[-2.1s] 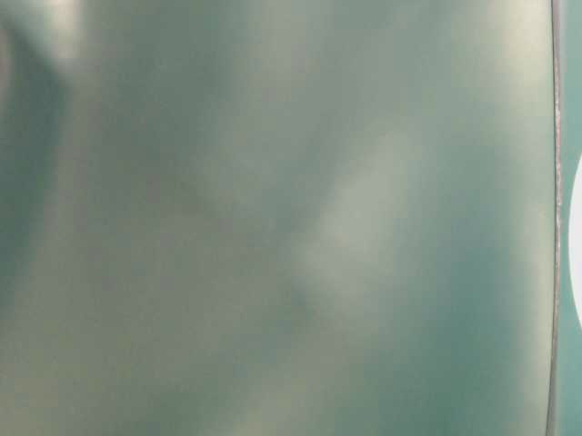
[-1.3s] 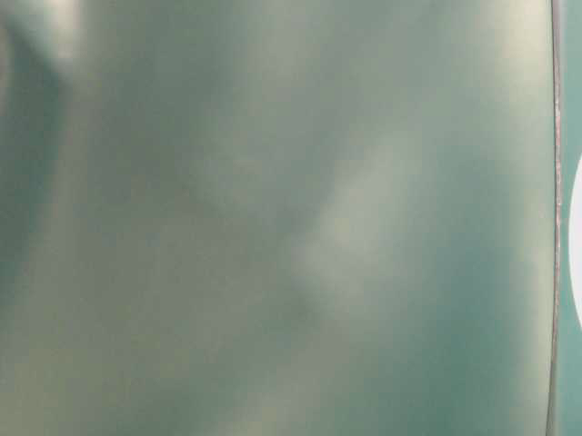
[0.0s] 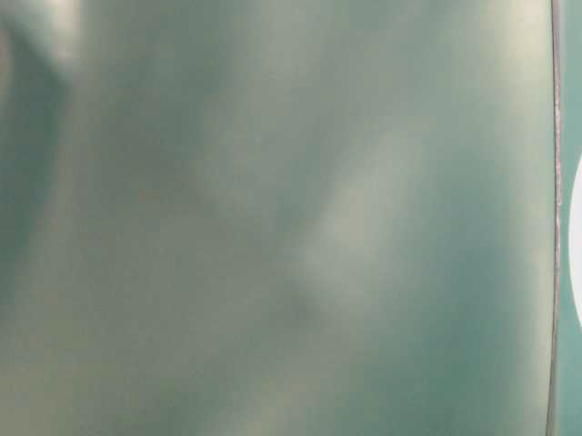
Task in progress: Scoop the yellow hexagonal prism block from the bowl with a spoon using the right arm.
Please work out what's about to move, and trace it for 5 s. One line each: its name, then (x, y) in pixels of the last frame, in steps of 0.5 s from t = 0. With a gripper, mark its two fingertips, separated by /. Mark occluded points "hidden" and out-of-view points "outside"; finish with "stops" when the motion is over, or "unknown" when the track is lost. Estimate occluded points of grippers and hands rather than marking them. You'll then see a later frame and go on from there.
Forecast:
red plastic spoon: hidden hidden hidden hidden hidden hidden hidden hidden (525, 64) (534, 80) (548, 107)
black robot gripper: outside outside outside outside outside outside outside outside (479, 14)/(486, 6) (494, 45)/(500, 37) (519, 96)/(523, 87)

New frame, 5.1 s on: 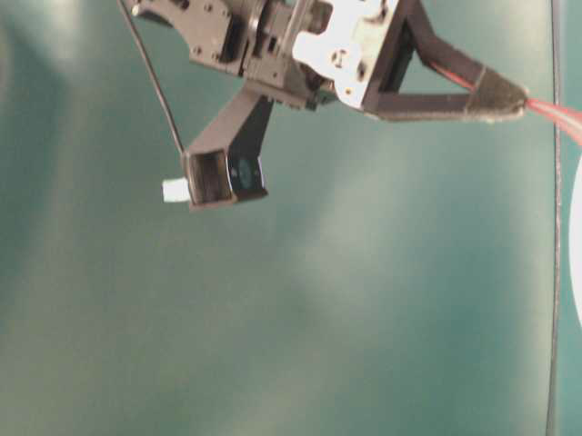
red plastic spoon: (551, 113) (570, 115) hidden (555, 96) (556, 122) (557, 146) (558, 159) (558, 169) (531, 223) (450, 202) (369, 180)
yellow hexagonal prism block: hidden hidden hidden hidden hidden hidden hidden hidden (555, 304) (463, 272) (371, 240)
black robot gripper: (525, 107)/(527, 97) (557, 116)/(559, 106) (578, 116)/(579, 107) (580, 151)/(580, 141) (580, 189)/(580, 179) (580, 216)/(580, 207) (580, 216)/(580, 207) (580, 211)/(580, 201) (518, 212)/(524, 203) (436, 184)/(444, 175) (354, 156)/(364, 148)

